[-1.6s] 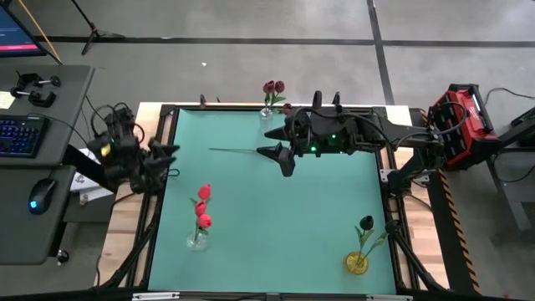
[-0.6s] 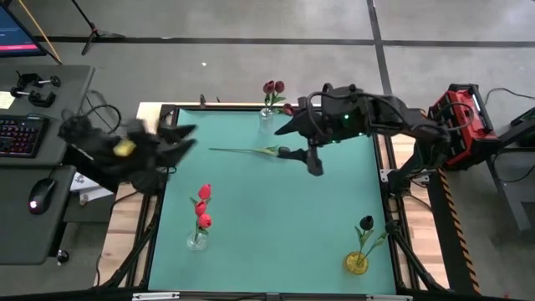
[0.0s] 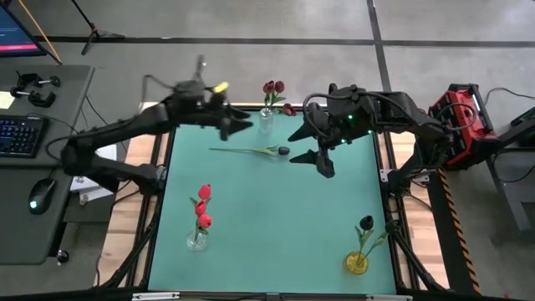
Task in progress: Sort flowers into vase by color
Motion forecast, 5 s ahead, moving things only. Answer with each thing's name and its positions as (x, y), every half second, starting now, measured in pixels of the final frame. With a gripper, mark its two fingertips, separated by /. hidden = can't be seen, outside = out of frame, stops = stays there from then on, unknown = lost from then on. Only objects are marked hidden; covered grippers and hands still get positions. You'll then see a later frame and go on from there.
black tulip with green stem: (254, 150) (254, 150) (254, 150) (253, 152) (249, 156) (248, 156) (248, 156) (247, 155) (245, 154) (239, 123) (211, 105)
robot's left gripper: (249, 116)/(252, 124) (261, 138)/(263, 148) (261, 140)/(262, 151) (261, 148)/(261, 154) (256, 156)/(256, 156) (254, 148)/(254, 148) (248, 152)/(248, 152) (253, 153)/(252, 162) (250, 155)/(250, 155) (245, 120)/(245, 120) (216, 108)/(216, 108)
robot's right gripper: (290, 160)/(289, 141) (285, 157)/(285, 140) (282, 154)/(284, 137) (282, 154)/(284, 137) (282, 154)/(284, 137) (282, 154)/(283, 136) (282, 156)/(284, 140) (281, 157)/(284, 141) (283, 158)/(286, 142) (285, 179)/(287, 162) (229, 131)/(231, 114)

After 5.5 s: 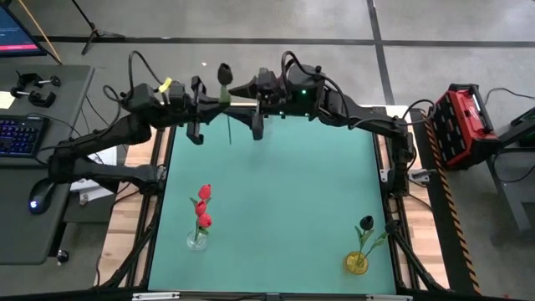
black tulip with green stem: (227, 100) (234, 97) (241, 95) (277, 116) (324, 148) (335, 160) (382, 186) (384, 209) (374, 229) (369, 235) (368, 239)
robot's left gripper: (229, 102)/(229, 102) (235, 101)/(235, 101) (234, 96)/(235, 102) (218, 100)/(220, 113) (216, 106)/(217, 118) (213, 102)/(214, 112) (230, 109)/(229, 117) (242, 120)/(241, 128) stops
robot's right gripper: (224, 110)/(227, 93) (225, 104)/(228, 92) (227, 97)/(228, 96) (268, 113)/(268, 113) (319, 144)/(319, 144) (329, 149)/(329, 149) (377, 198)/(377, 198) (379, 225)/(379, 225) (374, 233)/(374, 233) (367, 242)/(367, 242) (364, 240)/(363, 239)

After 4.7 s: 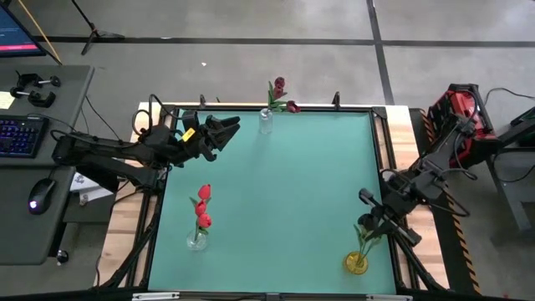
black tulip with green stem: (368, 237) (368, 240) (366, 244) (365, 251) (366, 248) stops
robot's left gripper: (240, 119)/(240, 125) (240, 119)/(240, 126) (240, 119)/(240, 126) (240, 119)/(240, 126) (240, 119)/(240, 126) (242, 121)/(242, 128) (246, 123)/(246, 124) (231, 146)/(231, 146) (223, 152)/(223, 152) stops
robot's right gripper: (364, 239)/(364, 239) (369, 245)/(367, 243) (368, 249)/(366, 248) (378, 255)/(362, 244) (394, 247)/(371, 235) (377, 202)/(362, 183) (340, 149)/(340, 148) (312, 138)/(312, 138) (326, 145)/(326, 145) (339, 157)/(339, 157) (337, 168)/(337, 168)

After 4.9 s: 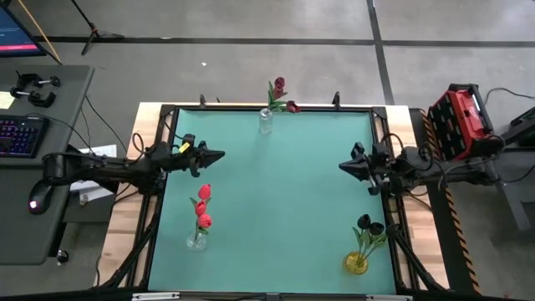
robot's left gripper: (225, 154)/(225, 154) (208, 151)/(208, 151) (190, 147)/(190, 147) (185, 146)/(185, 146) (188, 148)/(188, 148) (192, 179)/(192, 179) (210, 177)/(210, 177) stops
robot's right gripper: (338, 166)/(338, 166) (335, 175)/(335, 175) (332, 182)/(332, 182) (334, 182)/(334, 182) (328, 184)/(328, 184) (328, 187)/(328, 187) (328, 187)/(328, 187) (328, 187)/(328, 187) (333, 197)/(333, 197) (337, 182)/(337, 182) (336, 180)/(336, 180)

